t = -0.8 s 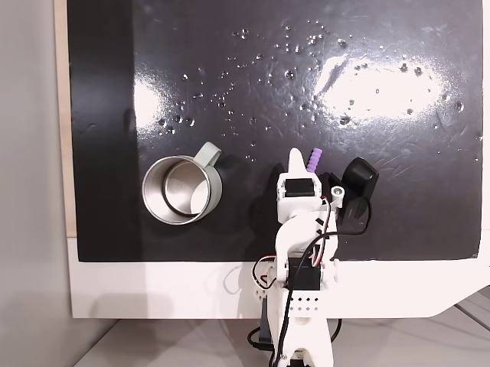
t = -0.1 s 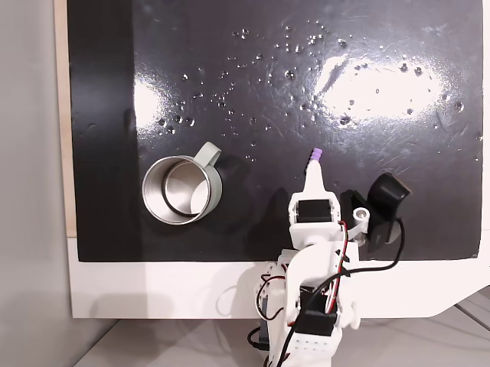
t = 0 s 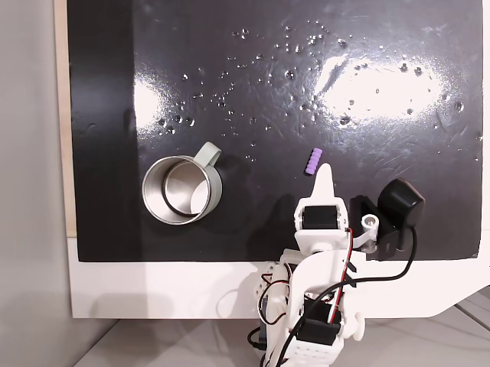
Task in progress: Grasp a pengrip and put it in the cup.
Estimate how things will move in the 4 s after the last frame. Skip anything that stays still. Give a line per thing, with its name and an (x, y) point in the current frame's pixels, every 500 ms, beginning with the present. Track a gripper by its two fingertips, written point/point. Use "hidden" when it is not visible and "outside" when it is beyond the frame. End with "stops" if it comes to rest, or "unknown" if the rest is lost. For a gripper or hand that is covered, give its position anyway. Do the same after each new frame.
gripper: (330, 171)/(330, 171) (354, 173)/(354, 173) (342, 158)/(342, 158) (337, 155)/(313, 140) (328, 165)/(315, 157) (321, 160)/(320, 160) (281, 146)/(281, 145) (213, 186)/(212, 186) (184, 186)/(183, 186)

